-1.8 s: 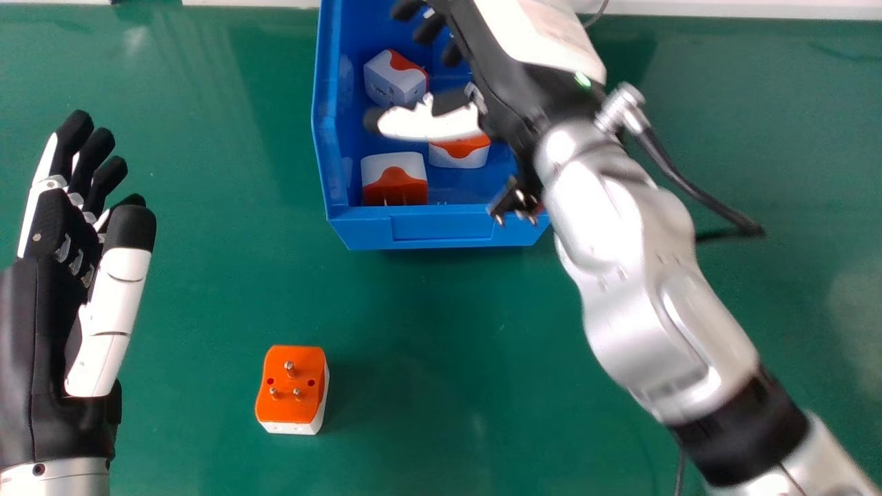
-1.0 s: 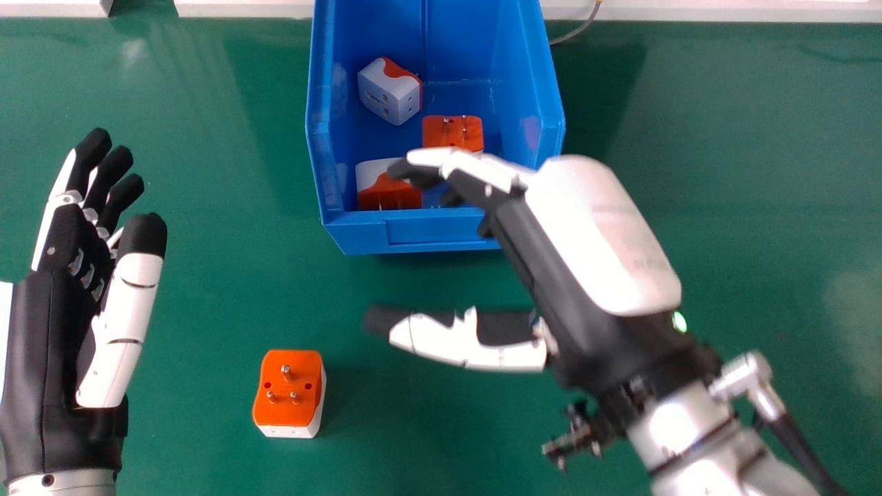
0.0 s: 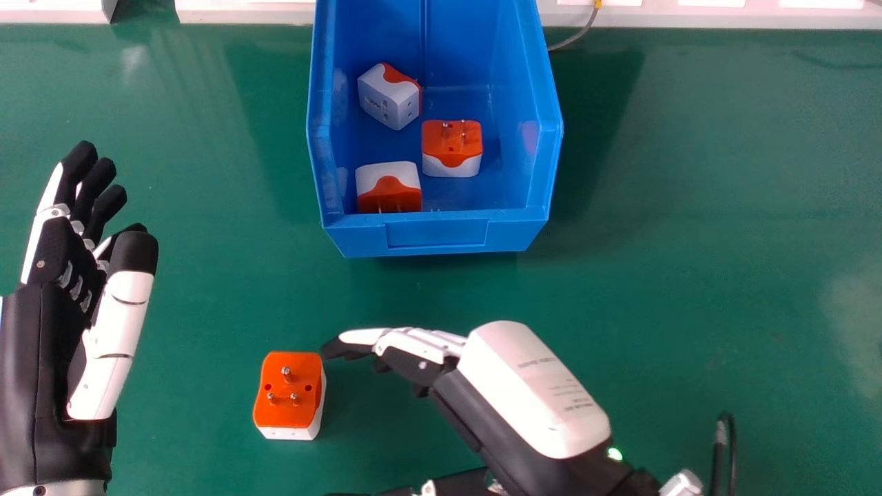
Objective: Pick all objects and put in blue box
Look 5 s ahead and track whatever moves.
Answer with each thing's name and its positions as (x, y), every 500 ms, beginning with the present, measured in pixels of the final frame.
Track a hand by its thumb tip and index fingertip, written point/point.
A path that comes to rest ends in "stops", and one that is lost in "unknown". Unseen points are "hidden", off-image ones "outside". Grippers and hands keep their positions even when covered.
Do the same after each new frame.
left robot hand: (138, 237)/(85, 146) (139, 238)/(84, 147) (139, 237)/(84, 145) (138, 234)/(84, 140) (134, 231)/(80, 137) (130, 229)/(75, 134) (129, 225)/(74, 130) (129, 220)/(73, 125) (127, 212)/(74, 117) (125, 207)/(70, 112) (124, 207)/(66, 112)
right robot hand: (317, 495)/(325, 351) (284, 495)/(286, 320) (254, 490)/(260, 296) (256, 470)/(259, 293) (267, 463)/(269, 302) (278, 461)/(279, 313) (287, 461)/(280, 319) (296, 461)/(278, 324) (311, 464)/(278, 334) (331, 456)/(284, 344) (337, 446)/(290, 348)

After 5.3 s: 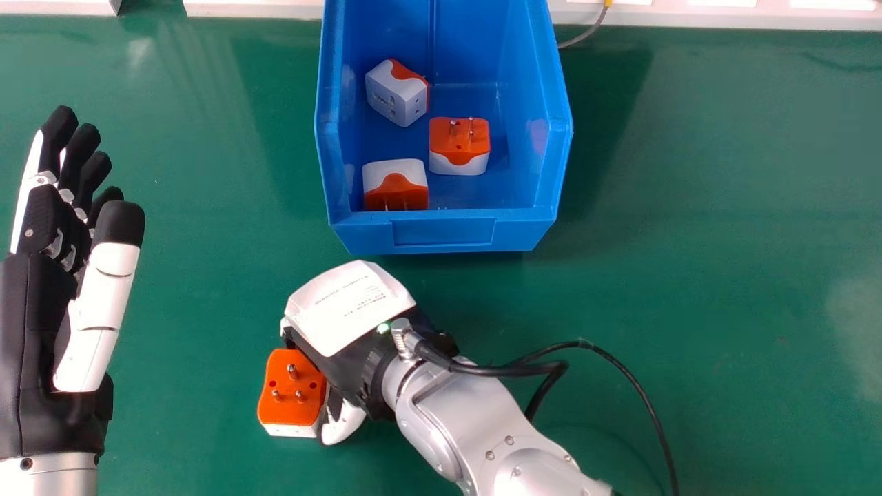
right robot hand: (322, 438)/(291, 350) (307, 460)/(289, 351) (295, 468)/(291, 351) (310, 453)/(291, 351) (326, 437)/(291, 350) (335, 419)/(292, 347) (342, 417)/(298, 347) (354, 430)/(305, 351) (360, 433)/(303, 346) (357, 420)/(286, 314) (354, 424)/(276, 305)

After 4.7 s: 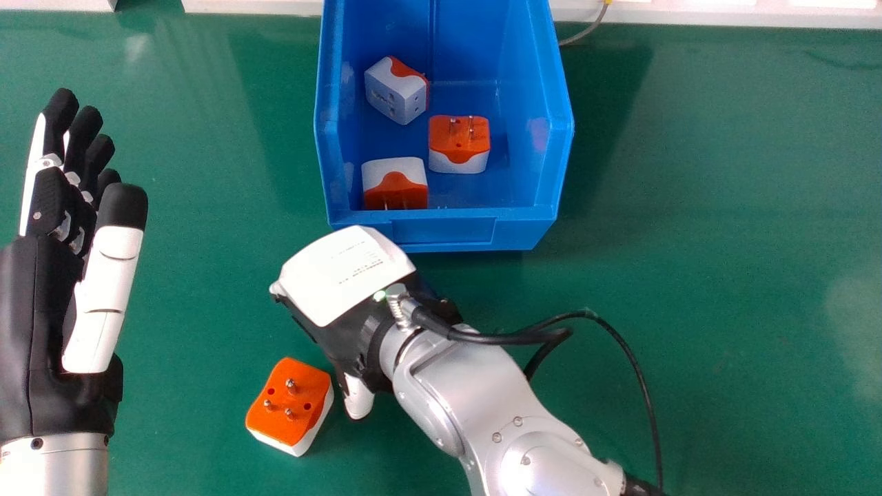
orange and white plug adapter: (291, 406) (291, 406) (291, 406) (290, 406) (289, 406) (287, 411) (285, 416) (281, 410) (276, 405) (274, 393) (278, 384)
left robot hand: (127, 189)/(66, 94) (127, 190)/(66, 95) (130, 193)/(72, 99) (127, 194)/(65, 100) (125, 196)/(59, 101) (123, 196)/(54, 102) (121, 197)/(48, 103) (119, 197)/(49, 103) (116, 197)/(51, 102) (112, 201)/(44, 106) (91, 200)/(25, 107)
right robot hand: (356, 415)/(280, 302) (353, 430)/(273, 307) (339, 479)/(267, 349) (334, 475)/(264, 358) (329, 470)/(260, 366) (320, 462)/(269, 373) (310, 455)/(277, 380) (305, 451)/(273, 375) (300, 447)/(268, 369) (296, 437)/(263, 357) (298, 437)/(265, 342)

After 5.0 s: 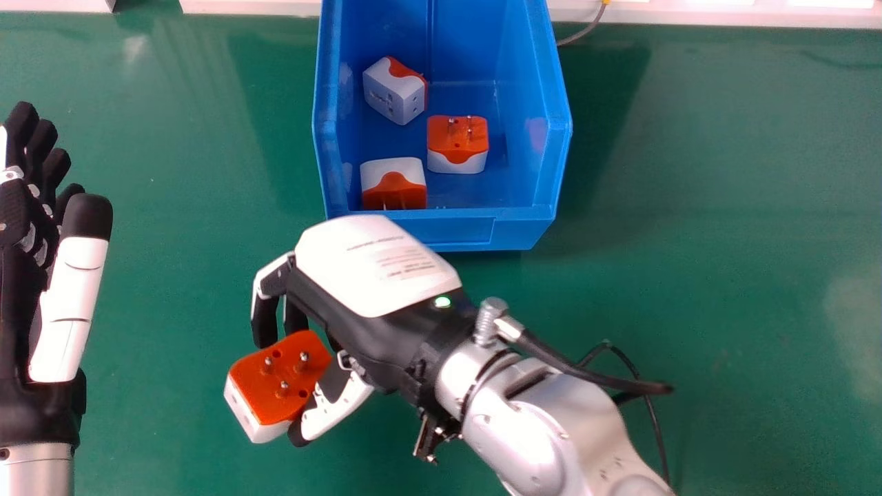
orange and white plug adapter: (278, 384) (329, 354) (381, 255) (401, 167) (400, 116) (406, 102) (412, 106) (427, 122) (435, 132) (436, 140) (463, 177)
right robot hand: (298, 437)/(265, 342) (346, 409)/(311, 302) (388, 314)/(371, 204) (401, 226)/(396, 117) (399, 170)/(400, 67) (405, 150)/(409, 58) (415, 149)/(418, 68) (425, 160)/(425, 83) (430, 168)/(430, 92) (414, 162)/(425, 88) (385, 149)/(428, 73)

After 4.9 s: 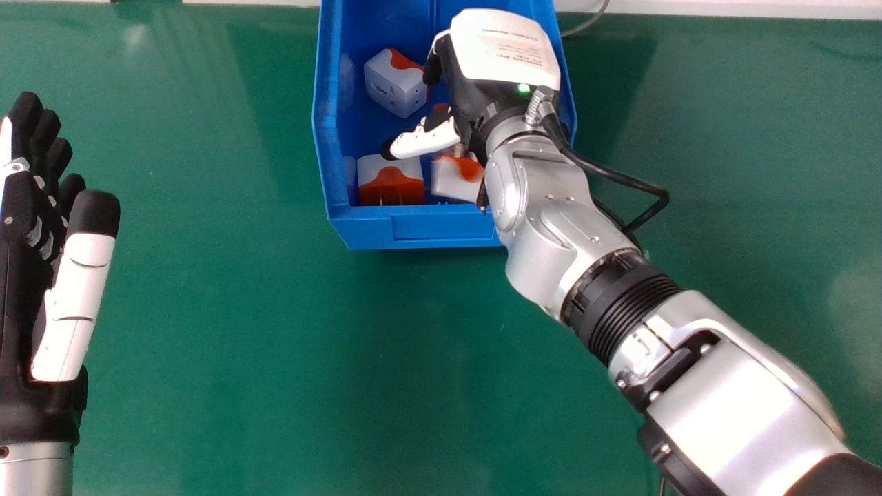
left robot hand: (98, 197)/(30, 96) (98, 196)/(28, 96) (103, 196)/(33, 96) (113, 187)/(46, 90) (145, 196)/(88, 101) (160, 242)/(108, 145) (164, 281)/(115, 185) (181, 293)/(132, 198) (201, 288)/(164, 196) (215, 259)/(181, 176) (222, 263)/(189, 183)
right robot hand: (387, 150)/(429, 79) (378, 143)/(426, 51) (360, 105)/(409, 0) (358, 95)/(401, 0) (430, 171)/(487, 3) (605, 199)/(623, 96) (690, 220)/(686, 152) (707, 207)/(699, 143) (718, 198)/(711, 135) (722, 182)/(725, 120) (724, 180)/(729, 116)

